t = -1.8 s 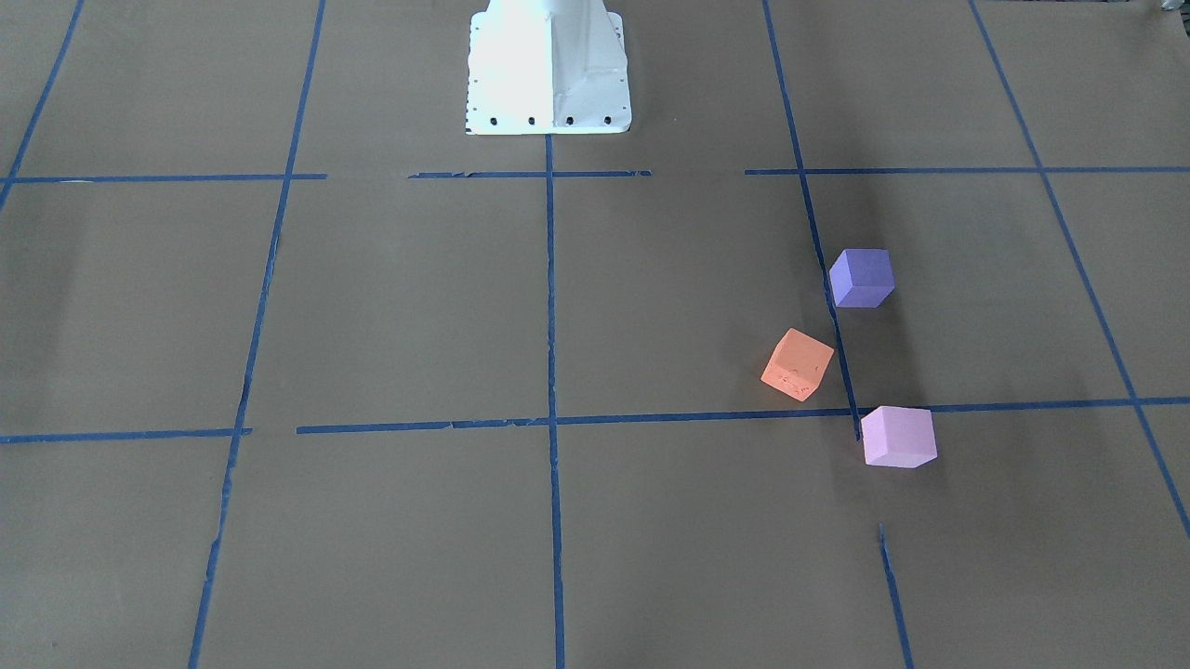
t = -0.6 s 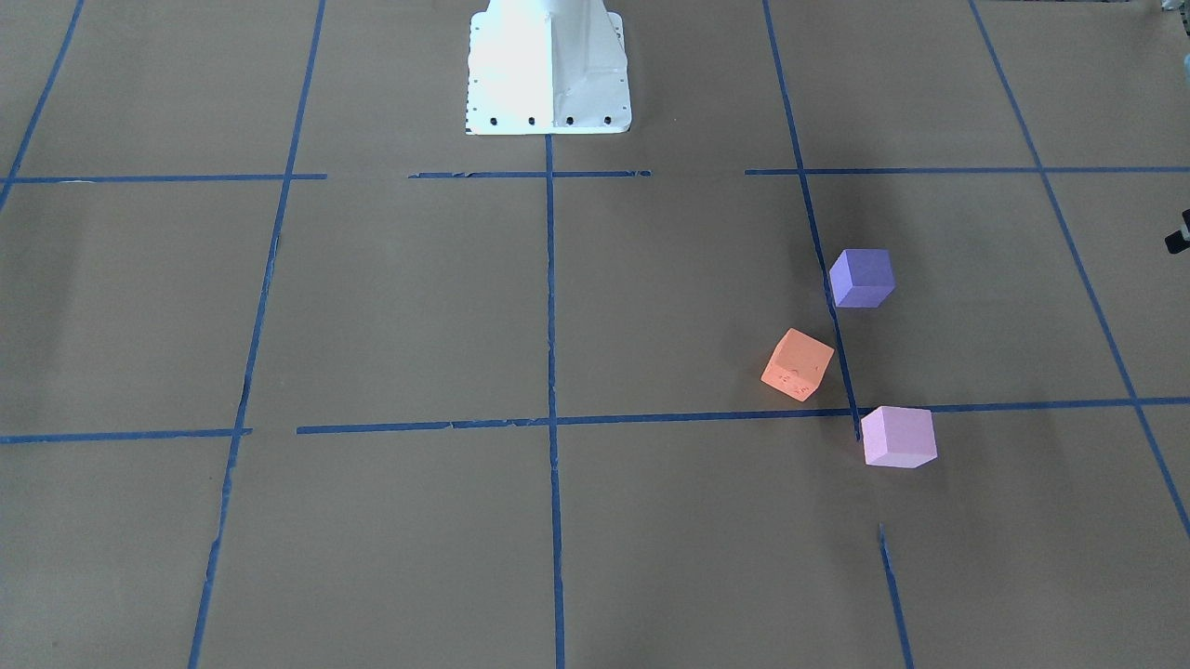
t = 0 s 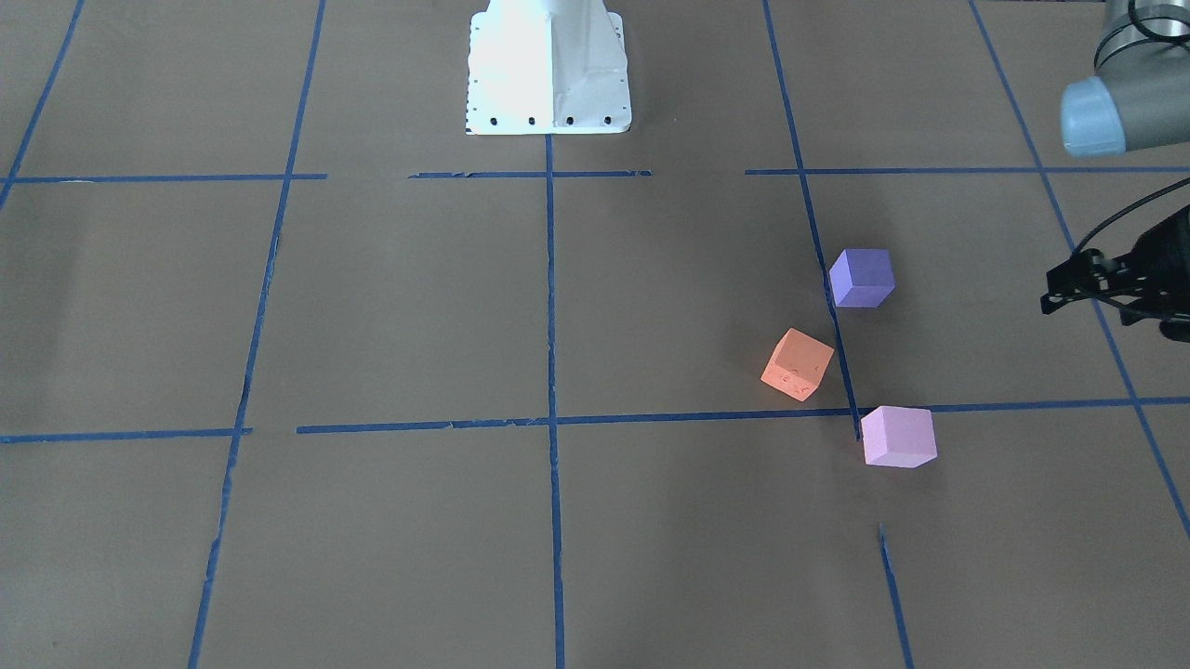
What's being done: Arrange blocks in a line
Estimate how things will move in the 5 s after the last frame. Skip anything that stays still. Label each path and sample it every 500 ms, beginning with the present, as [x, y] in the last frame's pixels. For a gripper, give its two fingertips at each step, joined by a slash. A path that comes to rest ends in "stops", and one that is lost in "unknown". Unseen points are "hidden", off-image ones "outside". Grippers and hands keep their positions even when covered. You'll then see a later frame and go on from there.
robot's left gripper: [1122, 317]/[1048, 306] [1007, 340]/[935, 320] [922, 344]/[851, 318] [864, 348]/[799, 316] [845, 356]/[784, 323] [832, 359]/[773, 326] [834, 361]/[774, 328] [835, 365]/[777, 332] [834, 370]/[776, 338] [829, 378]/[773, 346] [821, 380]/[772, 353]

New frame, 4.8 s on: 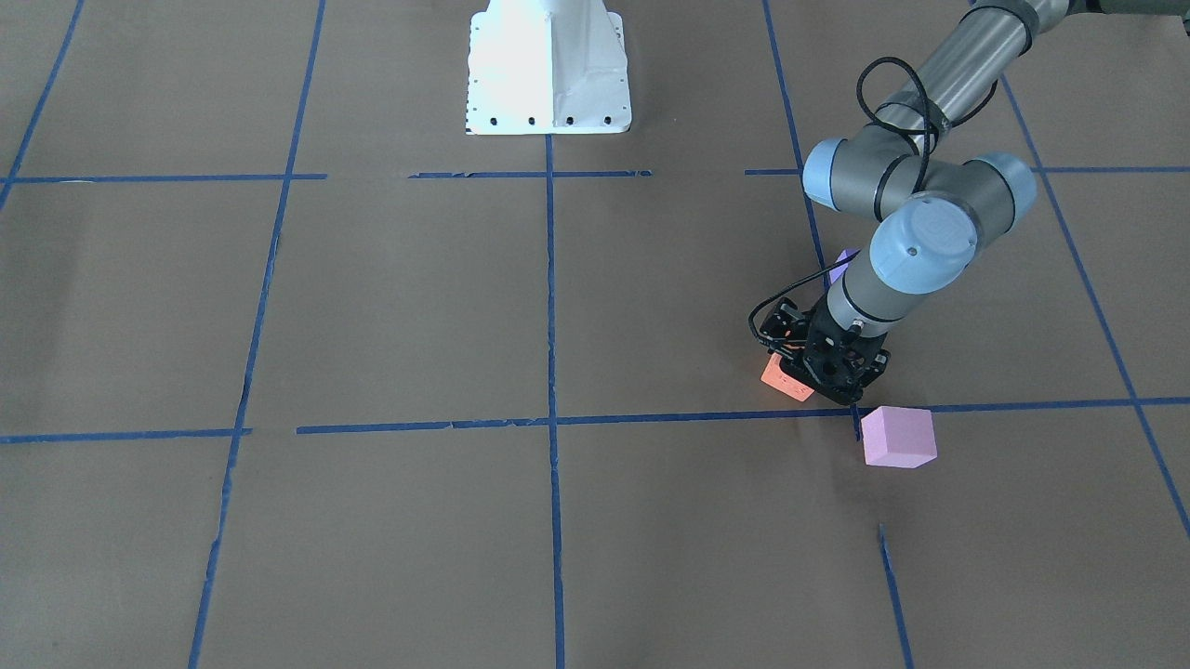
orange block: [798, 364] [847, 360] [896, 356] [908, 355] [907, 354] [906, 353] [900, 353] [891, 352] [884, 351] stops
robot's left gripper: [826, 381]/[773, 350] [817, 375]/[780, 354] [911, 364]/[868, 347] [940, 337]/[901, 325] [931, 343]/[894, 334] [926, 356]/[890, 351] [912, 356]/[877, 352] [903, 356]/[868, 351] stops

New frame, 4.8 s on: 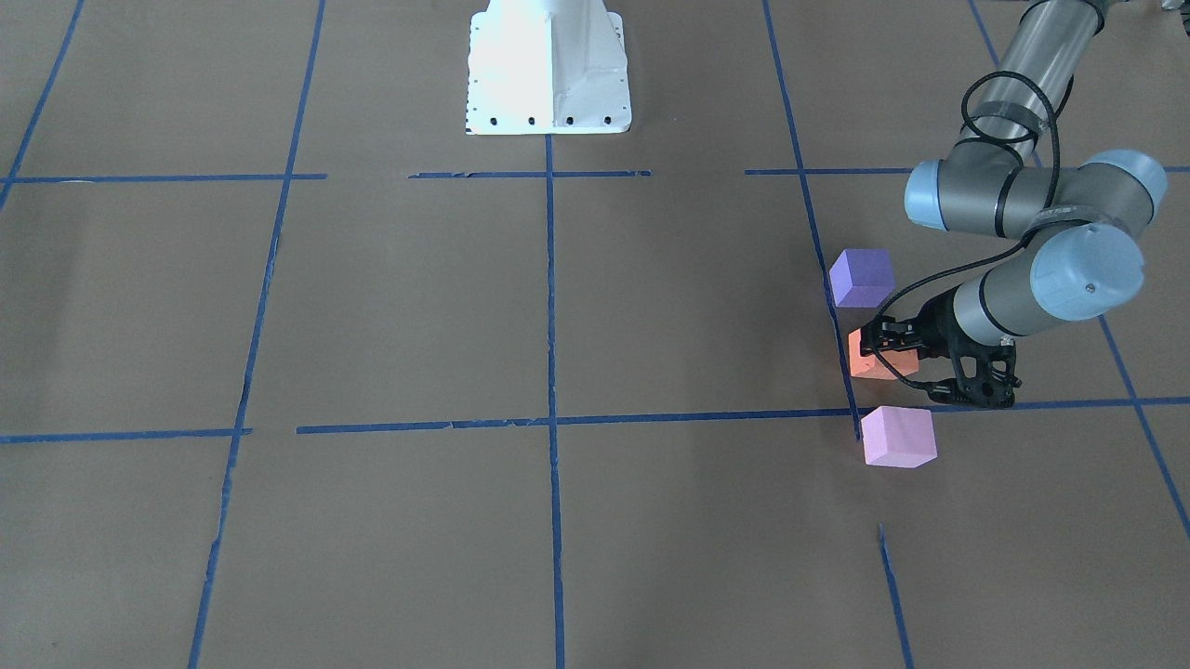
robot's left gripper: [904, 356]/[862, 350] [914, 355]/[856, 348] [923, 350]/[861, 341] [1006, 320]/[939, 315] [1134, 285]/[1075, 294] outside/[1162, 266] outside outside stops

